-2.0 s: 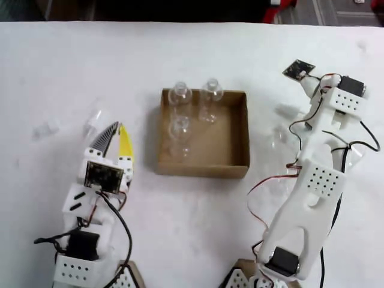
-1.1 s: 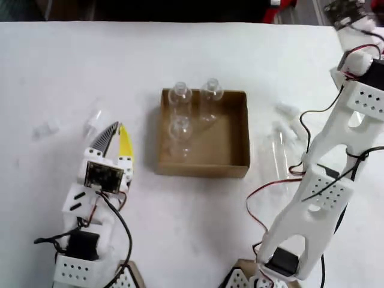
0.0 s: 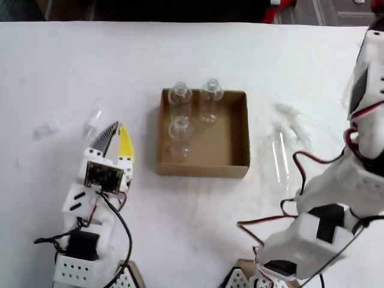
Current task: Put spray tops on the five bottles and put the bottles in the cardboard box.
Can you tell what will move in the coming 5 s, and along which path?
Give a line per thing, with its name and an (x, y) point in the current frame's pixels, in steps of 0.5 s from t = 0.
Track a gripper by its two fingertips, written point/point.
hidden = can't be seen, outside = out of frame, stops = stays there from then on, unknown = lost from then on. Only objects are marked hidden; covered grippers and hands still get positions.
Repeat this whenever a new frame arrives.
clear plastic bottle: (356, 83) (305, 107) (266, 122) (244, 117) (240, 103) (238, 99) (236, 102) (234, 105) stops
right gripper: (364, 48)/(375, 48) (311, 58)/(324, 57) (262, 78)/(276, 76) (238, 82)/(251, 81) (234, 74)/(248, 72) (234, 72)/(247, 71) (232, 77)/(245, 76) (230, 84)/(244, 82) (229, 90)/(244, 88) (230, 92)/(250, 88) (241, 86)/(266, 81)

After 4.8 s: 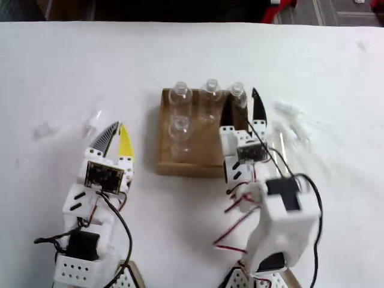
clear plastic bottle: (280, 161) (280, 161) (280, 161) (280, 161) (280, 161) (280, 161) (289, 163) (300, 168) (309, 167) (316, 158) (324, 156)
right gripper: (230, 93)/(254, 88) (257, 75)/(284, 71) (269, 123)/(296, 123) (282, 171)/(307, 175) (270, 156)/(296, 157) (267, 146)/(293, 146) (276, 147)/(301, 148) (298, 155)/(321, 160) (323, 165)/(344, 175) (319, 154)/(340, 162) (306, 139)/(327, 138)

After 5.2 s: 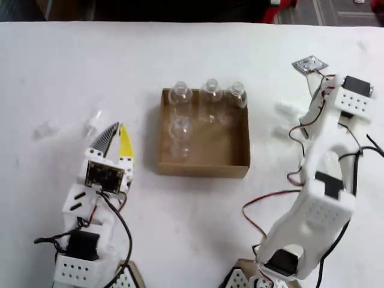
clear plastic bottle: (326, 156) (326, 155) (328, 155) (329, 155) (328, 150) (309, 134) (273, 127) (234, 129) (233, 135) (232, 142) (232, 147)
right gripper: (304, 137)/(325, 131) (307, 145)/(323, 133) (307, 145)/(321, 135) (308, 146)/(319, 137) (312, 129)/(322, 123) (302, 104)/(314, 101) (267, 98)/(282, 95) (224, 102)/(241, 97) (226, 111)/(242, 107) (227, 120)/(243, 117) (229, 127)/(244, 125)

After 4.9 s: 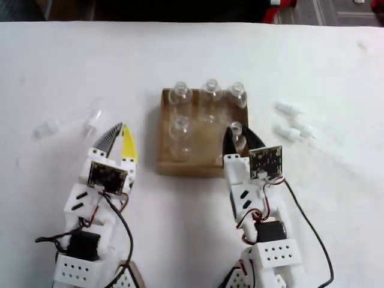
clear plastic bottle: (232, 147) (232, 148) (232, 148) (232, 149) (230, 148) (227, 142) (226, 141) (225, 141) (224, 142) stops
right gripper: (229, 127)/(244, 125) (229, 130)/(245, 127) (228, 133)/(248, 129) (229, 136)/(254, 132) (240, 137)/(265, 136) (261, 134)/(283, 139) (258, 129)/(281, 133) (251, 122)/(275, 125) (245, 123)/(268, 130) (240, 124)/(261, 134) (236, 123)/(256, 134)

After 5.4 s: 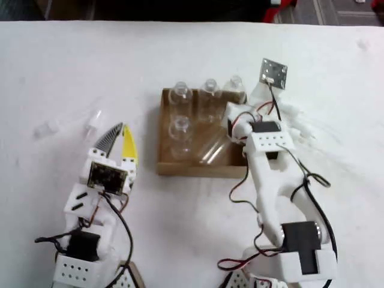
clear plastic bottle: (230, 101) (230, 102) (230, 103) hidden hidden hidden (218, 112) stops
clear plastic bottle: (221, 143) (219, 142) (216, 143) (211, 143) (210, 146) (208, 153) (206, 156) (216, 151) (242, 139) (294, 143) (263, 136)
clear plastic bottle: (180, 104) (180, 104) (180, 104) (180, 104) (180, 104) (176, 111) (171, 120) stops
clear plastic bottle: (209, 101) (209, 101) (208, 101) (205, 101) (205, 101) (201, 106) (195, 113) stops
clear plastic bottle: (180, 139) (180, 139) (179, 137) (176, 133) (176, 133) (174, 141) (170, 151) stops
cardboard box: (203, 133) (203, 133) (203, 133) (203, 133) (203, 133) (202, 139) (200, 148) stops
right gripper: (233, 122)/(252, 133) (230, 121)/(249, 132) (223, 122)/(242, 134) (214, 125)/(233, 137) (214, 128)/(233, 140) (216, 134)/(231, 144) (218, 135)/(229, 143) (229, 128)/(239, 136) (261, 110)/(271, 117) (313, 111)/(324, 115) (275, 107)/(289, 109)

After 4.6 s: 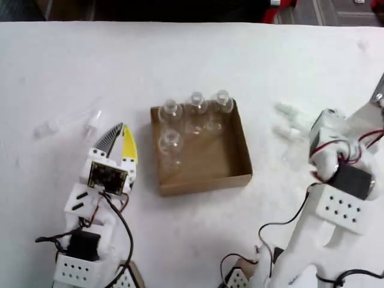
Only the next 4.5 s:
clear plastic bottle: (306, 144) (252, 134) (223, 143) (218, 150) (217, 154) (219, 154) (220, 155) (225, 161) stops
right gripper: (324, 112)/(336, 116) (263, 106)/(277, 107) (218, 123)/(233, 120) (209, 133)/(223, 129) (208, 139)/(222, 135) (210, 139)/(225, 134) (211, 139)/(228, 134) (212, 139)/(236, 132) (214, 140)/(240, 132) (230, 136)/(257, 127)

